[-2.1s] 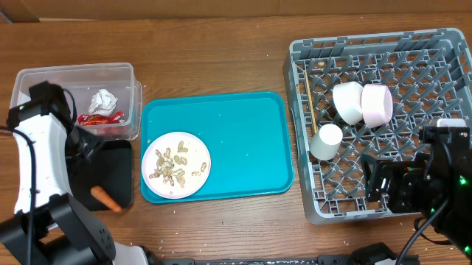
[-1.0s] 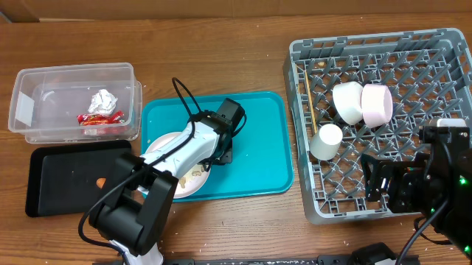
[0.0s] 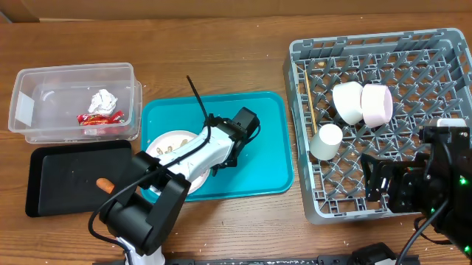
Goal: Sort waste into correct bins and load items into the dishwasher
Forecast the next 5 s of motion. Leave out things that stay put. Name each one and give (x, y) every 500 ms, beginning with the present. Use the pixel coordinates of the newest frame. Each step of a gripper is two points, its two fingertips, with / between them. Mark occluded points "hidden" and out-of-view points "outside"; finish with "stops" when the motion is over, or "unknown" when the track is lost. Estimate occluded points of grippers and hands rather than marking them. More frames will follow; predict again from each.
white plate: (178, 163) (173, 161) (155, 155) (129, 153) (101, 159) (86, 156) (81, 147) (146, 111) (253, 54) (306, 79) (313, 100)
peanut shells and rice: (177, 162) (172, 160) (153, 154) (129, 155) (102, 176) (90, 187) stops
robot's left gripper: (208, 159)/(209, 159) (204, 161)/(204, 161) (198, 156)/(199, 156) (162, 143)/(162, 143) (130, 143)/(130, 143) (104, 149)/(104, 149) (85, 149)/(85, 149) (110, 137)/(110, 137) (252, 83)/(252, 83) (314, 86)/(314, 86) (290, 97)/(312, 99)

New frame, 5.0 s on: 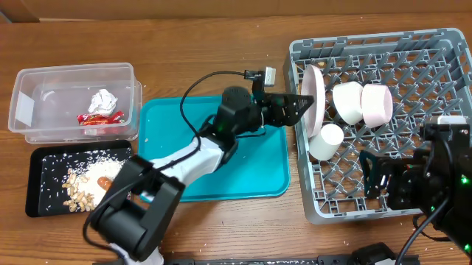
white plate: (313, 100) (308, 95) (307, 90) stops
robot's left gripper: (290, 97)/(312, 99) (197, 113)/(239, 124) (129, 146)/(180, 158) (131, 144)/(181, 155) (133, 142)/(183, 153) (137, 139)/(186, 150) (142, 136)/(190, 147) (148, 133)/(194, 145) (135, 139)/(183, 151) (111, 138)/(160, 147) (136, 160)/(178, 171)
robot's right gripper: (362, 160)/(414, 155) (362, 144)/(414, 139) (362, 144)/(414, 139) (362, 156)/(414, 151) (342, 126)/(389, 116) (325, 164)/(363, 154) (314, 162)/(349, 152) stops

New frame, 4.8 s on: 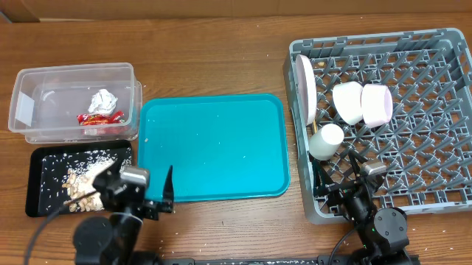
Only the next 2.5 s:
robot's left gripper: (127, 158)/(171, 168) (147, 159)/(185, 170) stops

